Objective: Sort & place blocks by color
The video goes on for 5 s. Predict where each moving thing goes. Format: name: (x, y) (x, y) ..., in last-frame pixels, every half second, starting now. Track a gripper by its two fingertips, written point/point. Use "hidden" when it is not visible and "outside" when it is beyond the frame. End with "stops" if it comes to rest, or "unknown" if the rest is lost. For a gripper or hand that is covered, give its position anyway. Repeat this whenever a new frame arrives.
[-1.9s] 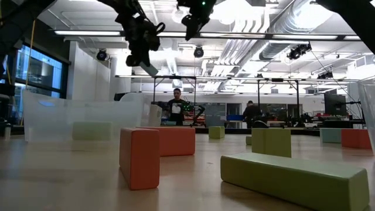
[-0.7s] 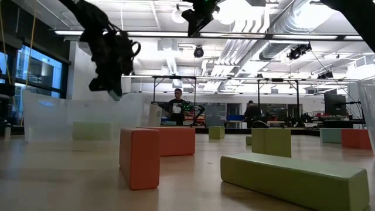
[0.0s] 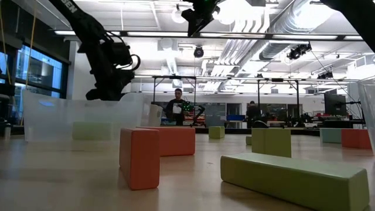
robot's left gripper: (119, 112)/(119, 112) (116, 120)/(117, 119) (111, 121)/(114, 119) (114, 112)/(118, 110) (128, 84)/(132, 80) (133, 67)/(136, 62) (136, 64)/(138, 59) stops
robot's right gripper: (188, 37)/(195, 33) (188, 37)/(195, 33) (188, 33)/(195, 30) (190, 6)/(198, 7) outside/(214, 5) (222, 15)/(230, 22) (259, 66)/(255, 68) (270, 104)/(257, 106) (274, 130)/(257, 129) (282, 146)/(265, 144) (275, 145)/(265, 144)

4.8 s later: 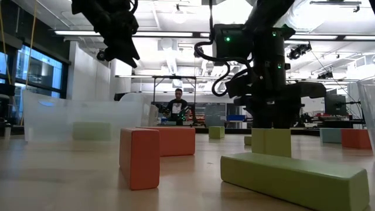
flat green block: (259, 141) (256, 141) (242, 129) (191, 78) (176, 51) (175, 50) (172, 47) (170, 45) (170, 45) (169, 48) (160, 56)
robot's left gripper: (136, 65)/(138, 60) (136, 65)/(138, 60) (136, 65)/(138, 60) (134, 65)/(140, 59) (151, 48)/(155, 38) (161, 44)/(166, 34) (163, 46)/(168, 35) (165, 52)/(171, 42) (173, 46)/(174, 44) (173, 45)/(173, 45) (163, 55)/(163, 55)
robot's right gripper: (276, 146)/(265, 144) (273, 145)/(266, 144) (257, 133)/(252, 133) (197, 83)/(198, 84) (180, 58)/(183, 59) (179, 57)/(182, 58) (179, 57)/(182, 58) (173, 51)/(176, 53) (174, 51)/(177, 53) (174, 52)/(177, 53) (177, 45)/(184, 48)

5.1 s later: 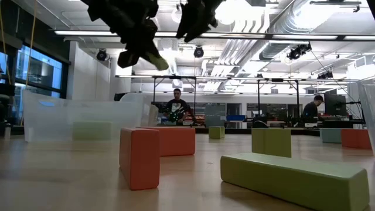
flat green block: (156, 59) (126, 74) (99, 87) (83, 104) (78, 114) (76, 121) (75, 128) (74, 130) (74, 130) (75, 130) (78, 131)
robot's left gripper: (159, 59)/(159, 59) (127, 73)/(127, 73) (100, 85)/(100, 85) (83, 104)/(83, 104) (75, 115)/(75, 115) (72, 122)/(72, 122) (75, 122)/(75, 121) (72, 120)/(70, 119) (83, 108)/(80, 108) (75, 107)/(71, 108) (100, 98)/(97, 98)
robot's right gripper: (177, 39)/(185, 42) (187, 23)/(195, 25) (190, 26)/(198, 28) (192, 27)/(199, 28) (191, 27)/(199, 28) (191, 27)/(199, 28) (191, 27)/(199, 28) (192, 26)/(201, 29) (193, 26)/(202, 29) (193, 25)/(204, 30) (195, 9)/(210, 24)

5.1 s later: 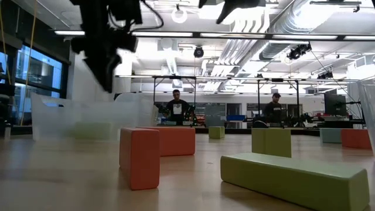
long red block: (166, 141) (166, 141) (166, 141) (166, 141) (166, 141) (166, 141) (166, 141) (163, 139) (159, 117) (164, 63) (197, 47)
robot's left gripper: (109, 92)/(107, 91) (130, 69)/(129, 68) (126, 57)/(126, 55) (113, 19)/(115, 15) outside outside stops
robot's right gripper: (202, 9)/(218, 24) (212, 14)/(228, 33) (185, 24)/(190, 51) (151, 2)/(153, 26) (154, 33)/(149, 53) (176, 110)/(166, 118) (186, 142)/(176, 142) (183, 141)/(179, 142) (177, 116)/(178, 119) (174, 63)/(179, 65) (208, 44)/(213, 44)

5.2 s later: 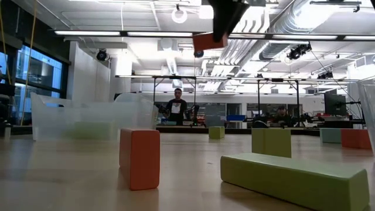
long red block: (210, 41) (236, 33) (300, 34) (353, 36) hidden hidden hidden hidden hidden hidden hidden
robot's left gripper: outside outside outside outside (137, 9)/(139, 3) (150, 17)/(153, 12) stops
robot's right gripper: (218, 42)/(223, 41) (244, 32)/(246, 31) (305, 34)/(306, 37) outside outside outside outside outside outside outside outside

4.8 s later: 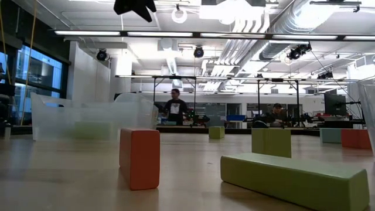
robot's left gripper: (151, 18)/(154, 13) (150, 21)/(155, 10) (159, 5)/outside outside outside (181, 33)/(179, 15) (177, 33)/(160, 18) (130, 67)/(103, 56) (60, 94)/(30, 88) outside outside
robot's right gripper: outside (322, 3)/(335, 13) outside outside outside outside (229, 7)/(240, 10) (229, 9)/(240, 12) (229, 9)/(240, 12) (229, 10)/(239, 12) (229, 13)/(238, 15)

